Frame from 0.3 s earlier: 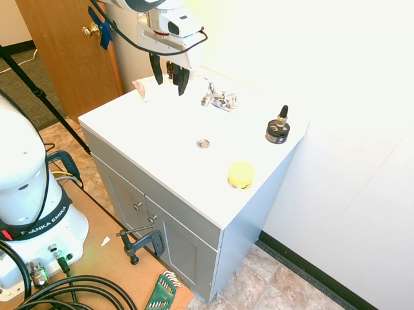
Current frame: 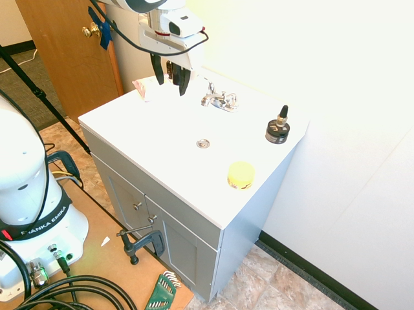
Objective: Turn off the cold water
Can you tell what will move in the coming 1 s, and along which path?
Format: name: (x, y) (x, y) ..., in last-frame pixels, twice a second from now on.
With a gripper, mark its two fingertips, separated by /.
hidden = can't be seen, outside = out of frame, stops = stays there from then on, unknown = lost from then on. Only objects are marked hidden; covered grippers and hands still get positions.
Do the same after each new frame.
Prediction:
robot gripper with black fingers: (161, 84)/(182, 95) (211, 86)/(229, 97) (219, 96)/(237, 105)

